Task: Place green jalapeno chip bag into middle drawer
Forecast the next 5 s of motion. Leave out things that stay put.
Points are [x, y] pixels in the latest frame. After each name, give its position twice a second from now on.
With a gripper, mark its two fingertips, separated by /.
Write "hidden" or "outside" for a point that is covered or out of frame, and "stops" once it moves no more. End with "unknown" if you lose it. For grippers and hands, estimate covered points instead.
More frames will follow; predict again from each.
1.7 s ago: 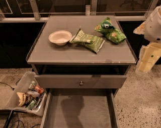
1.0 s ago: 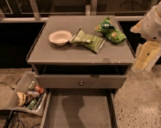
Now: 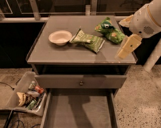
robot gripper: [118, 58]/[119, 23] [110, 55]/[113, 22] [103, 52]/[107, 21] [98, 50]/[106, 22] [95, 49]/[102, 23] [91, 49]/[99, 26] [89, 50]/[96, 30] [87, 51]/[94, 33] [88, 48]/[92, 36] [88, 46]/[91, 37] [89, 46]/[92, 37]

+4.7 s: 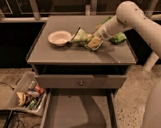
green jalapeno chip bag: [86, 40] [87, 40] [88, 41] [90, 41] [93, 43] [100, 52] [104, 59] [102, 69] [99, 79] [97, 87] [97, 88]
robot gripper: [88, 46]/[91, 37] [90, 46]/[93, 37] [91, 47]/[94, 37] [94, 47]/[97, 37] [98, 51]/[102, 38] [106, 61]/[109, 47] [110, 68]/[112, 54] [108, 79]/[111, 64] [104, 89]/[107, 75] [101, 96]/[104, 83] [100, 97]/[104, 85]

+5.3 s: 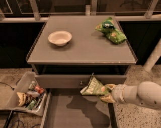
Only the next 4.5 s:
green jalapeno chip bag: [97, 89] [94, 93] [90, 96] [89, 100] [87, 101] [85, 102] [84, 103] [83, 104] [83, 105] [83, 106]
robot gripper: [100, 98]/[104, 87] [97, 101]/[100, 90] [93, 103]/[96, 93] [91, 106]/[94, 97] [89, 107]/[92, 99] [87, 108]/[90, 100] [86, 109]/[89, 101] [85, 109]/[88, 101] [85, 110]/[88, 101] [84, 111]/[88, 101]

